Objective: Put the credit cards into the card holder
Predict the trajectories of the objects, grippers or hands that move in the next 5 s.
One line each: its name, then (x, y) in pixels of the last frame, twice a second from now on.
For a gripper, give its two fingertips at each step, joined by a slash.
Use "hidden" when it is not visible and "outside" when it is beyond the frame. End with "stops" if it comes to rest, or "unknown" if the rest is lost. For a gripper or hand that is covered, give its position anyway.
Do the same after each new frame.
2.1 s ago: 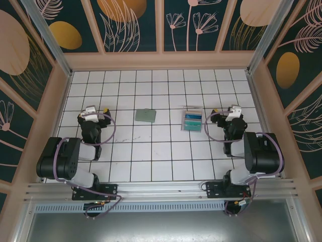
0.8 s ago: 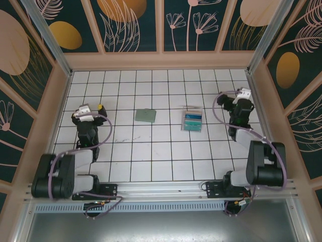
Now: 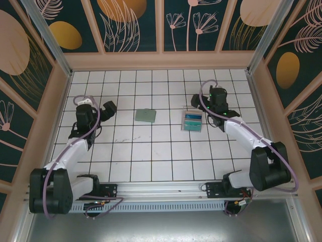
green card holder wallet: (145, 115) (145, 115) (145, 115) (145, 115) (145, 117) (145, 120) (144, 122) (145, 125) (144, 127) (142, 130) (140, 134)
robot's left gripper: (98, 111)/(111, 104) (119, 109)/(128, 105) (129, 114)/(134, 112) (134, 114)/(137, 113) (136, 114)/(137, 113) (136, 113)/(136, 113) (136, 116)/(136, 116) (137, 119)/(137, 119) (138, 118)/(138, 118) (131, 114)/(137, 112) (127, 130)/(133, 127)
robot's right gripper: (195, 98)/(209, 103) (167, 111)/(181, 113) (163, 110)/(176, 113) (162, 110)/(174, 113) (162, 110)/(174, 113) (162, 109)/(175, 112) (159, 111)/(168, 110) (150, 124)/(157, 121) (151, 129)/(153, 128) (150, 130)/(150, 130) (145, 136)/(145, 136)

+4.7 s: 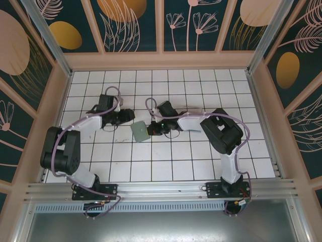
robot's left gripper: (127, 119)/(134, 116) (127, 131)/(134, 127) (131, 133)/(136, 129) (133, 133)/(137, 130) (133, 133)/(137, 130) (131, 130)/(134, 127) (132, 130)/(132, 130) (132, 125)/(133, 125) stops
robot's right gripper: (148, 133)/(148, 133) (147, 137)/(147, 137) (149, 136)/(149, 136) (147, 136)/(147, 136) (146, 136)/(147, 136) (143, 135)/(143, 135) (142, 135)/(142, 135) (143, 129)/(147, 129) (137, 124)/(144, 122) (137, 124)/(143, 123) (139, 126)/(142, 125)

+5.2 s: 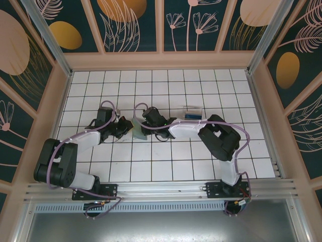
robot's left gripper: (133, 126)/(134, 126) (133, 127)/(136, 124) (134, 126)/(138, 122) (136, 126)/(140, 121) (138, 127)/(142, 122) (135, 128)/(139, 125) (135, 129)/(136, 128) stops
robot's right gripper: (144, 127)/(146, 127) (152, 128)/(152, 128) (154, 126)/(154, 126) (150, 125)/(151, 125) (147, 121)/(147, 121) (148, 122)/(148, 122) (151, 124)/(158, 123) (148, 124)/(154, 123) (146, 131)/(153, 131) (147, 130)/(154, 130) (147, 131)/(156, 132)

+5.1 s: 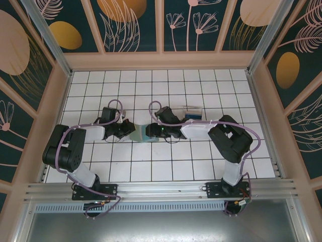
robot's left gripper: (135, 129)/(136, 129) (136, 129)/(137, 128) (136, 127)/(139, 123) (132, 127)/(136, 121) (130, 129)/(134, 125) stops
robot's right gripper: (147, 132)/(155, 133) (146, 132)/(153, 133) (142, 131)/(149, 131) (134, 135)/(140, 133) (138, 132)/(146, 130) (150, 130)/(157, 130) (151, 133)/(157, 133) (151, 133)/(156, 133) (147, 131)/(152, 132) stops

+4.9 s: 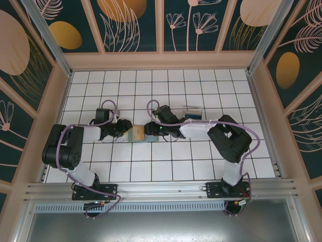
robot's right gripper: (146, 130)/(152, 130) (145, 130)/(152, 130) (138, 131)/(144, 130) (134, 134)/(140, 133) (137, 129)/(144, 128) (177, 107)/(186, 108) (191, 110)/(200, 113) (179, 114)/(187, 120) (167, 118)/(175, 121) (183, 121)/(192, 124) (199, 109)/(209, 115)

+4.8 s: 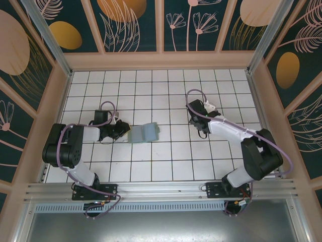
clear stand with credit cards: hidden (210, 119) (210, 119) (208, 117) (200, 115) (191, 115) (191, 115) (191, 115) (193, 115) (195, 115) (197, 115)
robot's right gripper: (197, 119)/(206, 123) (206, 94)/(214, 100) (201, 101)/(207, 105) (202, 105)/(204, 107) (187, 107)/(188, 107) (179, 106)/(186, 106) (184, 109)/(192, 109) (189, 110)/(196, 110) (192, 109)/(197, 109) (195, 108)/(195, 108) (195, 108)/(195, 108)

